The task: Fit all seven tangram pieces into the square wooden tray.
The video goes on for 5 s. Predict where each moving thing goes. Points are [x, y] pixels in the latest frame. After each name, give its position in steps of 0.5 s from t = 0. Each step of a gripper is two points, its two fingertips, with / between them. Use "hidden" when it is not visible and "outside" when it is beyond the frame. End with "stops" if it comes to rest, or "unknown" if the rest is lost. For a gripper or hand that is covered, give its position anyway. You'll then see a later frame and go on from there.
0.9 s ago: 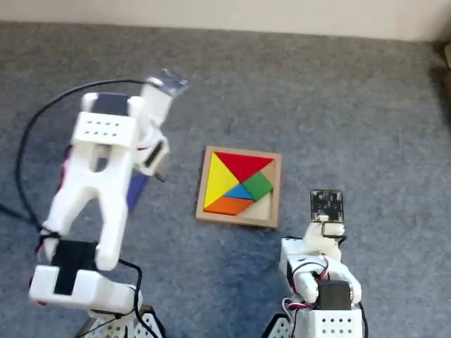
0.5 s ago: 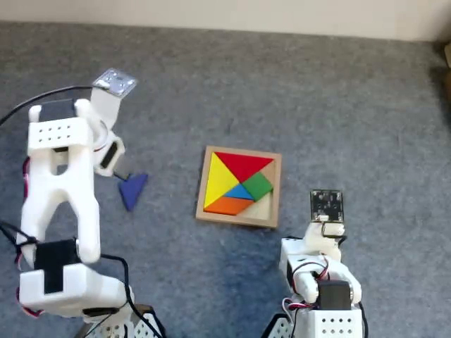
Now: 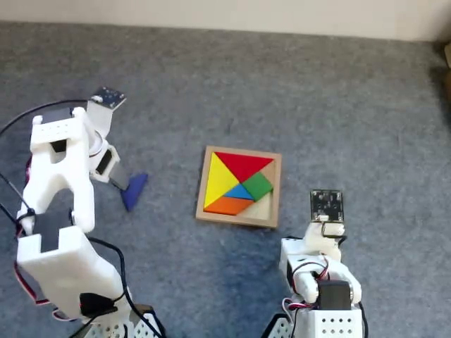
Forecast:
purple triangle tangram piece: [132, 189] [134, 191] [136, 192] [137, 193] [163, 191] [188, 189] [214, 187] [235, 185] [247, 201] [255, 208] [257, 208]
left gripper: [98, 181]/[125, 189] [110, 187]/[133, 196] [120, 190]/[144, 200] [131, 193]/[156, 204] [156, 189]/[180, 201] [181, 186]/[204, 199] [206, 182]/[228, 196] [227, 184]/[245, 198] [237, 197]/[256, 211] [234, 194]/[254, 206] [227, 194]/[244, 204]

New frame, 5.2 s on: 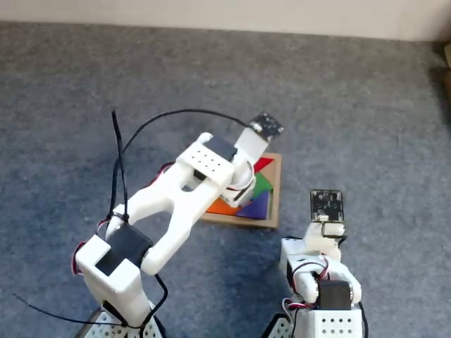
left gripper: [227, 198]/[241, 207] [233, 201]/[245, 210] [234, 201]/[246, 209] [233, 193]/[244, 201] [202, 180]/[212, 185] [156, 191]/[166, 194] [125, 207]/[135, 209] [119, 227]/[129, 229] [121, 237]/[130, 239] stops

